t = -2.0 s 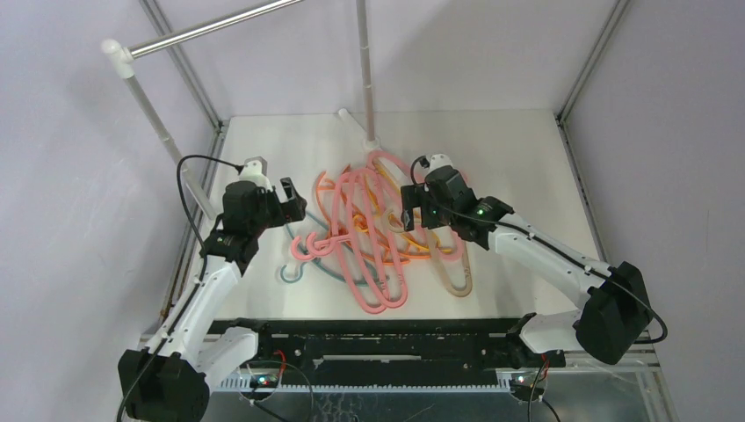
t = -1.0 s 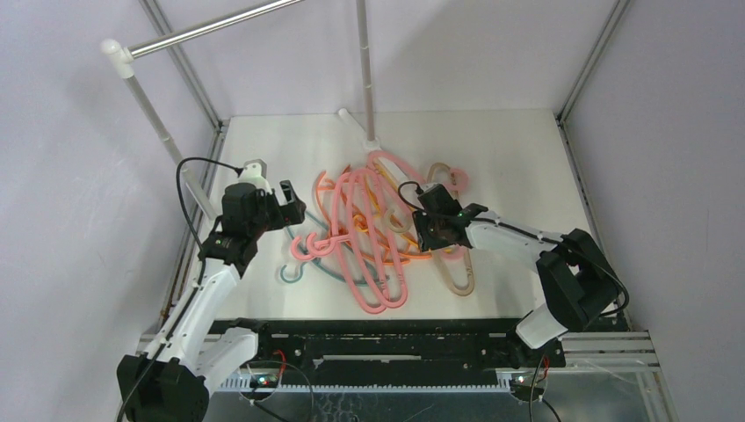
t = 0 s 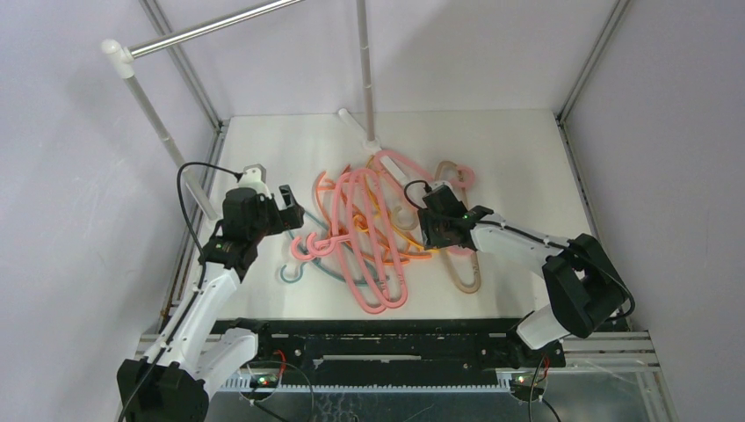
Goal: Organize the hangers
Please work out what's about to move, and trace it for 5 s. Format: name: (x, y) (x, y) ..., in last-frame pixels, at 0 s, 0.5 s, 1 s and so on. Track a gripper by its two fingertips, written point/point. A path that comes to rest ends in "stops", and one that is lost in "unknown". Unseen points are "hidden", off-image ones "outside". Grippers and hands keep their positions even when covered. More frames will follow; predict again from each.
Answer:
beige hanger: (449, 226) (451, 222) (431, 175) (389, 168) (360, 148) (332, 127) (305, 107) (304, 115) (308, 114) (288, 112) (245, 95)
robot's left gripper: (270, 215)/(302, 209) (269, 216)/(300, 210) (269, 216)/(300, 210) (269, 218)/(300, 212) (268, 218)/(299, 212) (268, 208)/(299, 201) (286, 165)/(317, 162) (304, 174)/(336, 171) (321, 177)/(331, 175) (320, 183)/(320, 182) (268, 164)/(268, 164)
robot's right gripper: (428, 242)/(445, 239) (440, 240)/(440, 240) (424, 194)/(424, 194) (387, 190)/(387, 190) (325, 128)/(325, 128) (315, 100)/(315, 100) (305, 126)/(305, 126) (303, 133)/(303, 133) (302, 139)/(302, 139) (310, 143)/(314, 144) (387, 128)/(393, 129)

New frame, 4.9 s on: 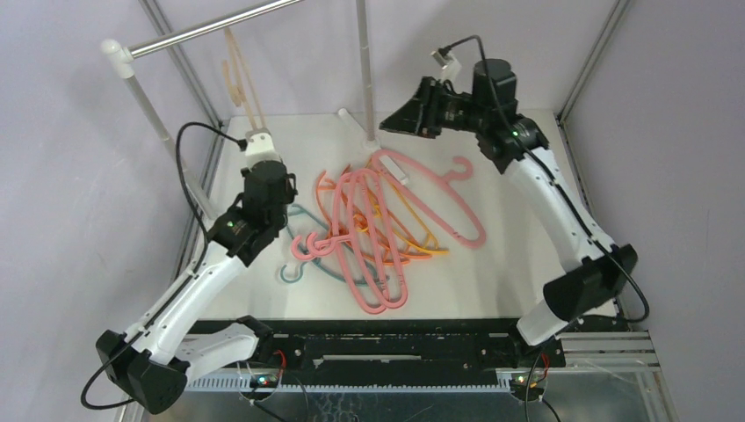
beige hanger: (248, 103) (233, 64) (265, 61) (268, 67) (270, 73) (276, 77) (273, 75) (275, 79) stops
pink hanger: (432, 194) (432, 194) (432, 194) (432, 194) (432, 194) (432, 194) (432, 194) (434, 188) (443, 192) (455, 199) (461, 202)
robot's left gripper: (275, 172)/(276, 172) (264, 134)/(264, 133) (286, 119)/(287, 119) (288, 125)/(308, 121) (272, 132)/(309, 127) (271, 144)/(307, 140) (272, 149)/(308, 144) (271, 184)/(305, 179) (286, 205)/(318, 199) (297, 211)/(326, 205) (299, 212)/(327, 206)
robot's right gripper: (379, 127)/(385, 128) (408, 156)/(415, 159) (436, 157)/(443, 161) (448, 169)/(459, 174) (456, 195)/(468, 198) (454, 185)/(473, 187) (444, 202)/(466, 199) (456, 197)/(456, 197) (447, 191)/(447, 191) (448, 192)/(473, 189) (468, 196)/(493, 193)

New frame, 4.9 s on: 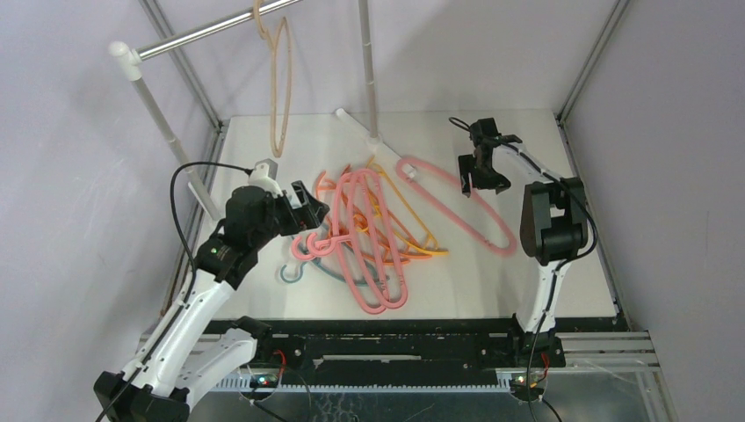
beige hanger: (278, 79) (280, 79) (279, 79) (288, 79) (292, 78) (290, 76) (293, 76) stops
pink hanger: (461, 202) (461, 202) (460, 201) (452, 200) (427, 202) (395, 199) (369, 193) (355, 202) (336, 201) (320, 182) (315, 175)
robot's left gripper: (298, 213)/(327, 207) (300, 212)/(329, 206) (301, 211)/(330, 205) (302, 211)/(331, 205) (303, 219)/(331, 212) (319, 222)/(343, 216) (328, 209)/(348, 204) (333, 211)/(351, 205) (342, 209)/(342, 208) (318, 184)/(318, 184) (316, 177)/(316, 177)
robot's right gripper: (469, 195)/(495, 192) (464, 201)/(487, 196) (463, 197)/(481, 193) (465, 195)/(465, 195) (440, 200)/(440, 200) (418, 187)/(418, 187) (384, 189)/(384, 189) (366, 201)/(366, 201) (364, 208)/(372, 205) (382, 227)/(400, 219) (364, 227)/(369, 225)

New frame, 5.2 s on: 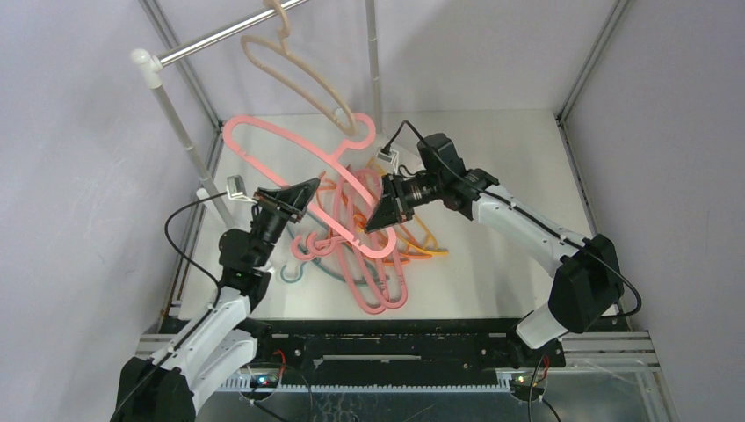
pink hanger: (315, 177) (369, 192) (371, 131) (363, 78) (337, 64) (332, 71) (344, 100) (353, 160) (348, 210) (328, 187) (304, 154)
robot's left gripper: (317, 179)/(317, 178) (320, 203)/(326, 195) (313, 200)/(324, 189) (306, 199)/(320, 189) (302, 198)/(319, 189) (299, 197)/(318, 189) (298, 197)/(318, 189) (296, 191)/(317, 184) (293, 195)/(314, 188) (285, 197)/(306, 191) (279, 194)/(299, 191)
robot's right gripper: (366, 230)/(366, 230) (400, 232)/(400, 232) (418, 176)/(418, 176) (386, 122)/(386, 122) (360, 113)/(360, 113) (355, 115)/(355, 115) (378, 149)/(378, 149) (388, 206)/(388, 206) (397, 248)/(397, 248) (383, 230)/(383, 230) (334, 182)/(334, 182)

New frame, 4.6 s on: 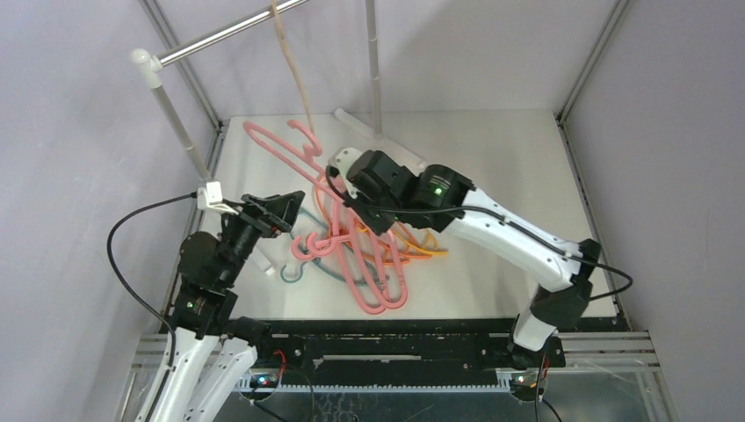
pink hanger: (322, 175) (298, 146) (273, 118) (256, 99) (252, 106) (248, 114) (243, 125) (239, 114) (239, 98) (247, 89) (253, 94)
robot's left gripper: (281, 195)/(302, 191) (279, 192)/(299, 189) (285, 183)/(304, 179) (289, 183)/(306, 177) (272, 147)/(286, 141) (282, 138)/(296, 127) (294, 119)/(296, 117) (294, 110)/(296, 107) (295, 92)/(296, 90) (287, 72)/(286, 69) (292, 77)/(292, 73)
robot's right gripper: (368, 218)/(368, 218) (325, 167)/(325, 167) (316, 154)/(316, 154) (311, 160)/(311, 160) (310, 168)/(310, 168) (302, 180)/(302, 180) (302, 182)/(302, 182) (319, 176)/(337, 157) (336, 166)/(358, 147) (339, 166)/(361, 147) (343, 164)/(365, 145)

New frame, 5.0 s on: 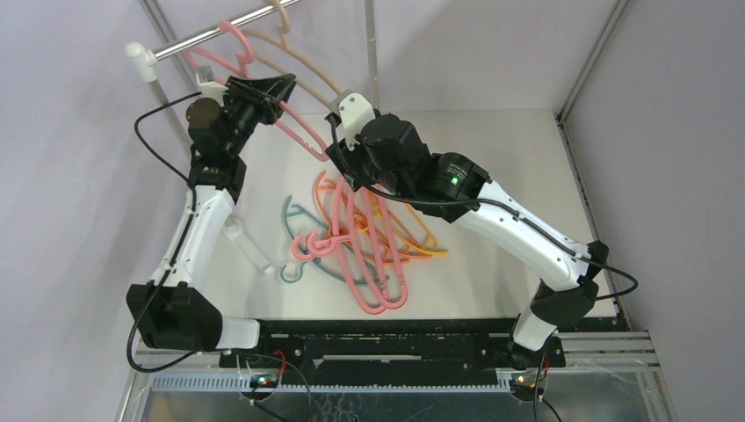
robot's left gripper: (293, 79)/(292, 75) (291, 65)/(290, 61) (291, 60)/(287, 49) (296, 79)/(291, 48) (276, 102)/(284, 75) (247, 131)/(265, 107) (232, 126)/(251, 105) (228, 121)/(248, 100) (224, 156)/(245, 137) (244, 195)/(265, 176) (247, 197)/(268, 179)
robot's right gripper: (342, 164)/(364, 144) (347, 165)/(368, 146) (352, 163)/(373, 144) (357, 168)/(382, 145) (359, 171)/(391, 144) (359, 176)/(390, 150) (366, 168)/(397, 145) (399, 151)/(428, 138) (391, 182)/(415, 171) (384, 228)/(401, 218) (375, 219)/(389, 211)

